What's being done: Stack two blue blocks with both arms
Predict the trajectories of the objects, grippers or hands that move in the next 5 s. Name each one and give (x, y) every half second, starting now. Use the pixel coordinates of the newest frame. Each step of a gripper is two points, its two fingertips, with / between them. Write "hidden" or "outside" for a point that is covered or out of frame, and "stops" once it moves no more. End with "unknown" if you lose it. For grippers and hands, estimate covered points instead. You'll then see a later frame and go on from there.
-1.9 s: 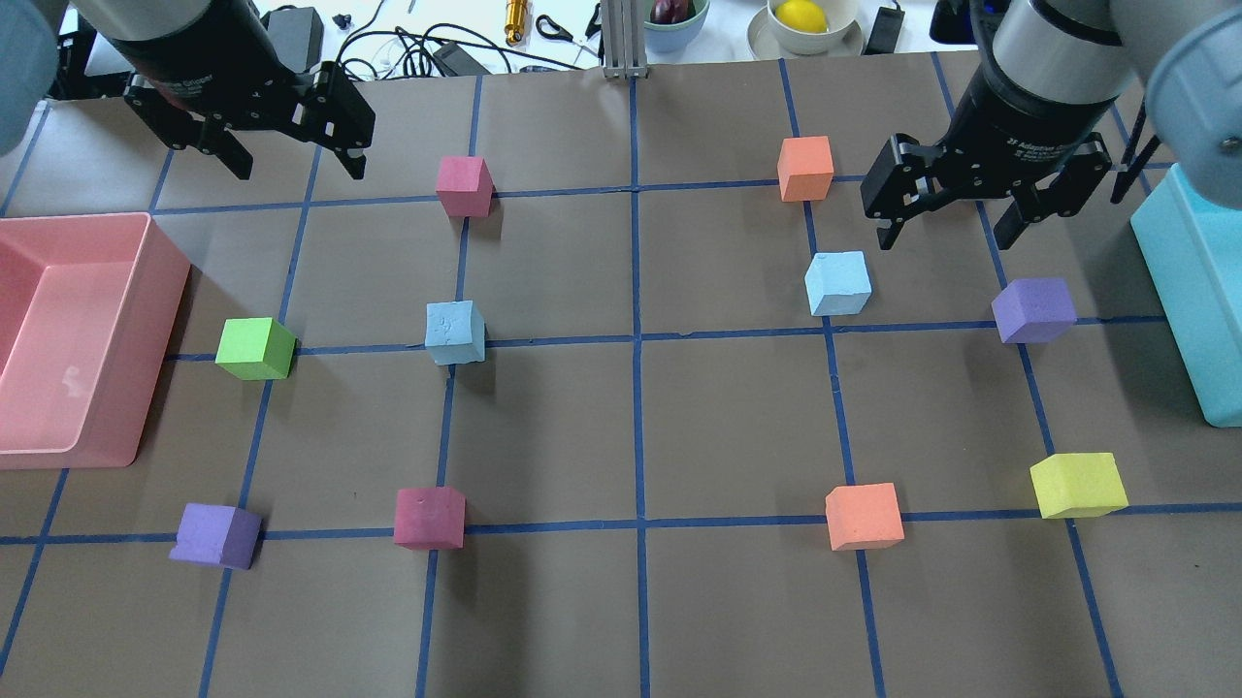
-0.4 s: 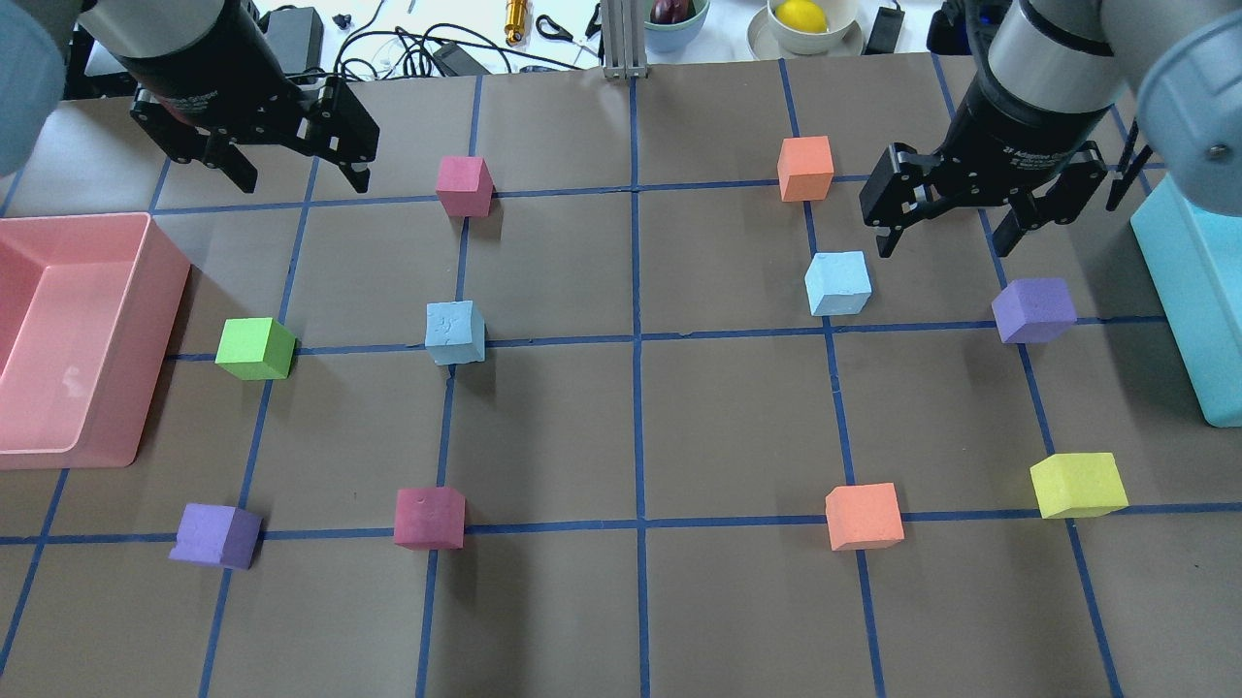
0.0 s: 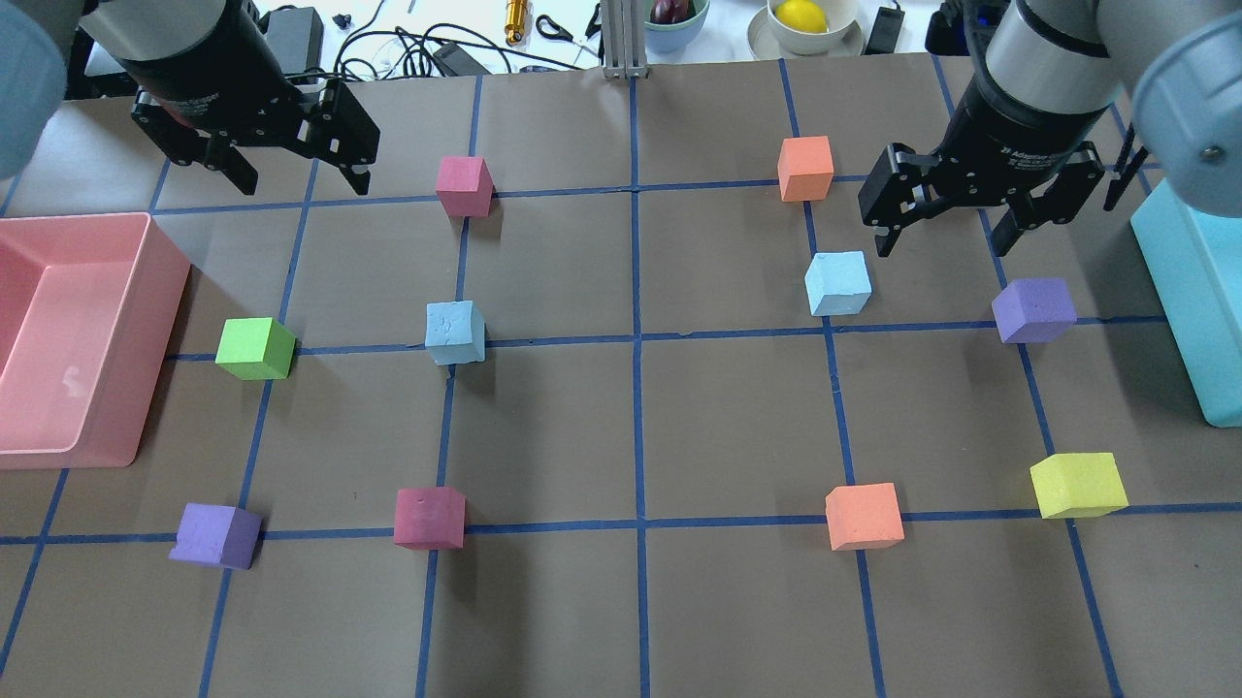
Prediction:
light blue block: (454, 332) (454, 332) (454, 332) (454, 332) (454, 332) (454, 332) (454, 332) (456, 333) (454, 320) (449, 296) (447, 279)
light blue block: (838, 283) (838, 283) (838, 283) (838, 283) (838, 283) (840, 285) (815, 268) (733, 265) (674, 282) (653, 284) (646, 288)
robot's left gripper: (261, 189)/(363, 187) (267, 200)/(368, 199) (333, 236)/(419, 233) (387, 276)/(460, 273) (408, 308)/(476, 305) (422, 336)/(487, 334) (425, 336)/(489, 335) (435, 338)/(484, 337) (439, 324)/(475, 323) (432, 296)/(469, 296) (427, 270)/(464, 269)
robot's right gripper: (882, 248)/(987, 248) (880, 239)/(974, 237) (846, 255)/(923, 253) (828, 265)/(899, 263) (815, 281)/(882, 277) (817, 290)/(867, 287) (810, 275)/(852, 274) (710, 270)/(752, 274) (652, 282)/(693, 286) (633, 289)/(672, 292) (627, 294)/(666, 298)

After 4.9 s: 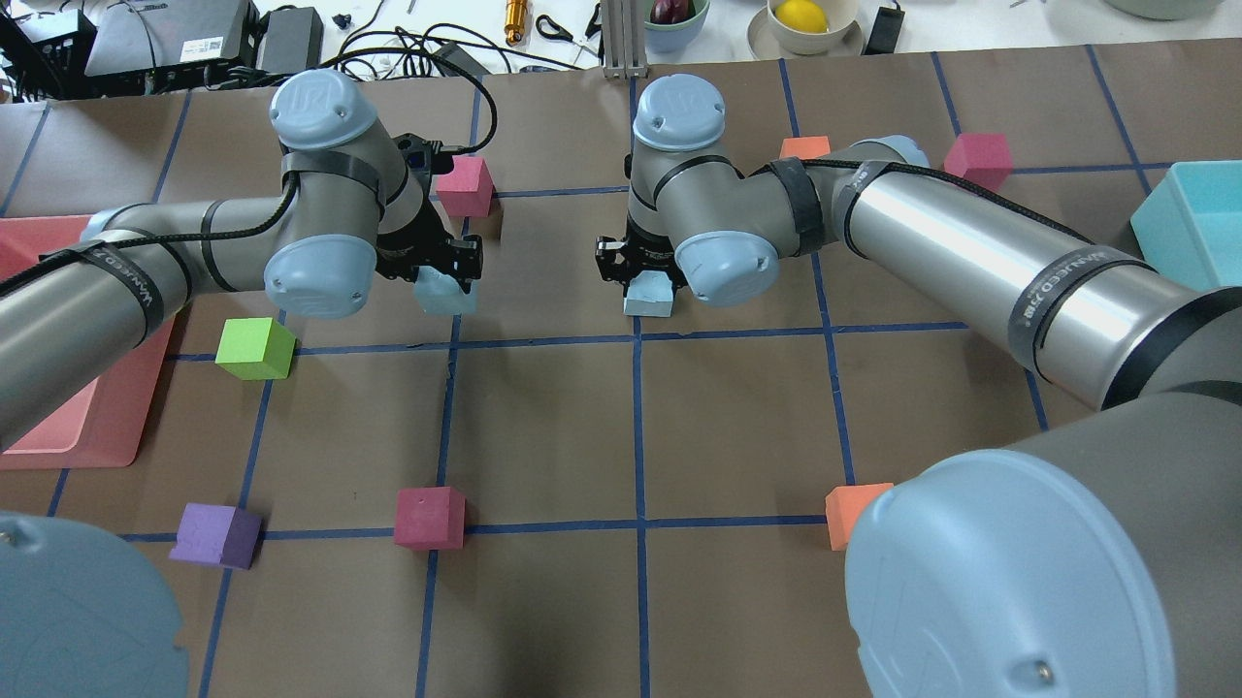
light blue block: (446, 285) (449, 248) (458, 238) (509, 238) (561, 237) (610, 247) (636, 267) stops
robot's left gripper: (428, 274)/(465, 273) (433, 252)/(470, 249) (439, 240)/(478, 237) (452, 242)/(490, 239) (524, 234)/(563, 229) (594, 249)/(633, 245) (619, 271)/(657, 268) (619, 276)/(659, 273) (600, 258)/(670, 251) (543, 217)/(620, 211) (400, 185)/(486, 187)
robot's right gripper: (628, 293)/(667, 296) (620, 300)/(660, 304) (606, 289)/(668, 296) (632, 226)/(704, 231) (760, 188)/(841, 189) (831, 225)/(926, 225) (838, 252)/(935, 252) (838, 238)/(936, 239) (846, 225)/(947, 228) (863, 225)/(969, 228) (872, 224)/(982, 227)

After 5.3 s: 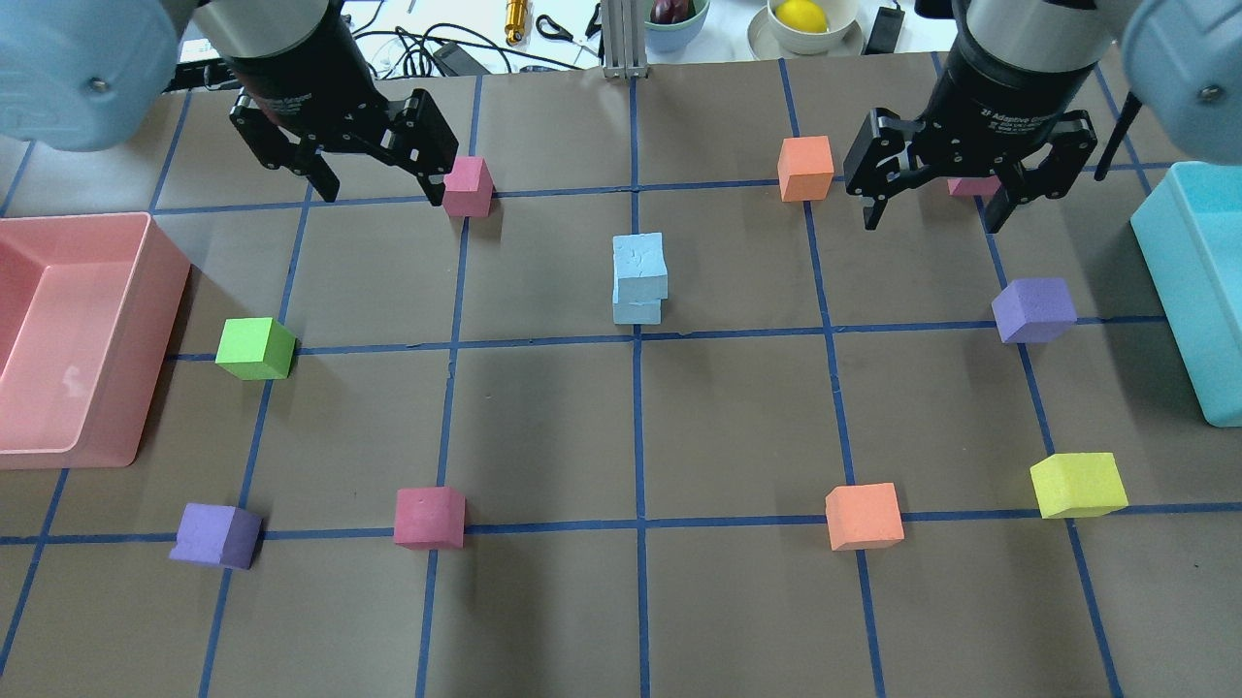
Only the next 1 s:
robot's left gripper: (343, 195)/(439, 198) (325, 216)/(423, 218) (273, 214)/(372, 210)

